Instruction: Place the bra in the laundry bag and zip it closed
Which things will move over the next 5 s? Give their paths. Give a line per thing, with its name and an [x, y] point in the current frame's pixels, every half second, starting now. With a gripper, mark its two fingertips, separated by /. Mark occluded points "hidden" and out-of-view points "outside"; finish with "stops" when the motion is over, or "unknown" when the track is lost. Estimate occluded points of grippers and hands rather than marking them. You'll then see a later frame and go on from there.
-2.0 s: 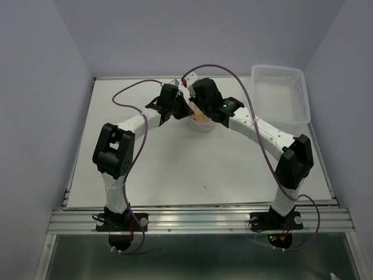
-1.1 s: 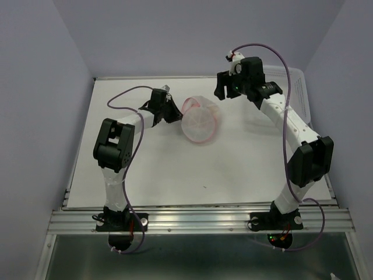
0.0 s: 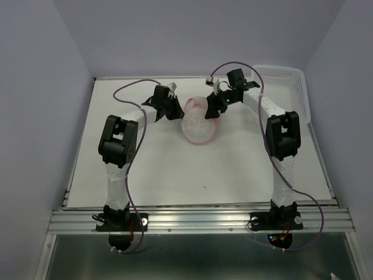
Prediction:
white mesh laundry bag with pink zipper: [200, 120] [199, 119] [202, 115] [211, 113] [223, 108] stops
beige bra: [203, 116] [202, 116] [204, 117] [213, 121] [223, 118] stops
robot's left gripper: [185, 116]/[185, 116] [185, 115]/[185, 115] [183, 116]/[183, 116] [180, 113]/[193, 111] [201, 111]/[215, 116] [209, 116]/[219, 120] [215, 112]/[224, 115] [217, 109]/[225, 112] [219, 107]/[224, 109] [220, 107]/[220, 107] [213, 111]/[213, 111]
robot's right gripper: [205, 118]/[209, 112] [205, 117]/[205, 117] [210, 107]/[210, 107] [220, 105]/[220, 105] [221, 97]/[221, 97] [224, 98]/[224, 98] [223, 99]/[223, 99] stops

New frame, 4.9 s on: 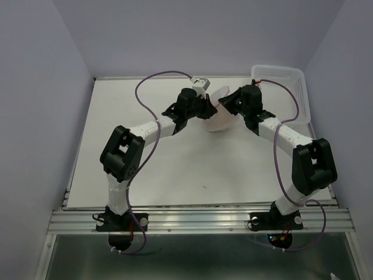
white mesh laundry bag with pink zipper: [221, 110] [218, 111] [213, 110] [211, 112] [209, 114] [208, 116] [206, 118] [202, 122] [200, 124] [198, 132] [195, 133]
beige bra: [221, 119] [220, 120] [215, 122] [212, 123] [209, 124] [208, 124] [206, 125] [203, 127] [201, 129] [197, 139] [194, 138]
robot's left gripper: [216, 110]/[216, 110] [203, 116]/[203, 116] [195, 117]/[195, 117] [201, 121]/[201, 121] [202, 117]/[202, 117] [203, 117]/[203, 117] [204, 118]/[204, 118] [185, 120]/[185, 120] [181, 119]/[181, 119] [196, 115]/[196, 115] [187, 118]/[187, 118]
robot's right gripper: [221, 99]/[221, 99] [225, 101]/[225, 101] [218, 102]/[222, 103] [221, 110]/[235, 99] [211, 125]/[216, 105] [208, 125]/[210, 110] [206, 113]/[207, 112] [208, 115]/[208, 114] [207, 122]/[210, 107] [199, 123]/[203, 102] [200, 130]/[205, 109]

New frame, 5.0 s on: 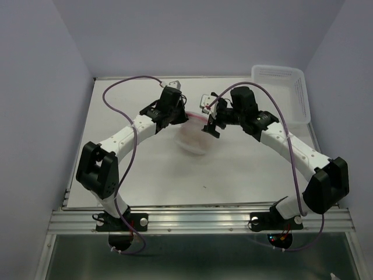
white mesh laundry bag with pink zipper: [195, 133] [191, 126] [189, 126] [189, 127] [187, 133] [183, 119] [186, 119] [190, 121] [193, 127] [191, 131] [190, 130]
beige bra: [194, 138] [190, 132] [189, 131] [189, 132] [188, 137] [183, 125] [186, 125] [190, 126] [192, 131] [192, 135] [191, 135]
robot's left gripper: [187, 118]/[187, 118] [189, 117]/[189, 117] [190, 117]/[190, 117] [187, 118]/[187, 118] [169, 125]/[169, 125] [181, 112]/[181, 112] [188, 111]/[188, 111] [190, 112]/[190, 112] [180, 119]/[180, 119] [176, 125]/[176, 125] [157, 130]/[172, 124]
robot's right gripper: [200, 130]/[205, 109] [193, 123]/[198, 103] [192, 122]/[194, 111] [195, 116]/[195, 115] [196, 119]/[196, 118] [195, 121]/[199, 101] [191, 115]/[196, 96] [191, 111]/[192, 106] [194, 113]/[194, 112] [195, 118]/[195, 118] [201, 126]/[204, 106]

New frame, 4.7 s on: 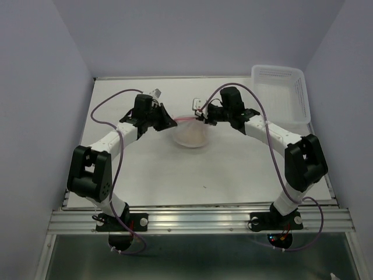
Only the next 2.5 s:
robot's left gripper: [175, 124]/[175, 124] [151, 125]/[167, 120] [140, 120]/[157, 113] [142, 112]/[159, 105] [140, 115]/[158, 107] [140, 115]/[157, 107]
robot's right gripper: [196, 119]/[196, 115] [202, 126]/[207, 105] [211, 105]/[228, 93] [184, 117]/[196, 103] [183, 133]/[192, 117] [190, 135]/[202, 120]

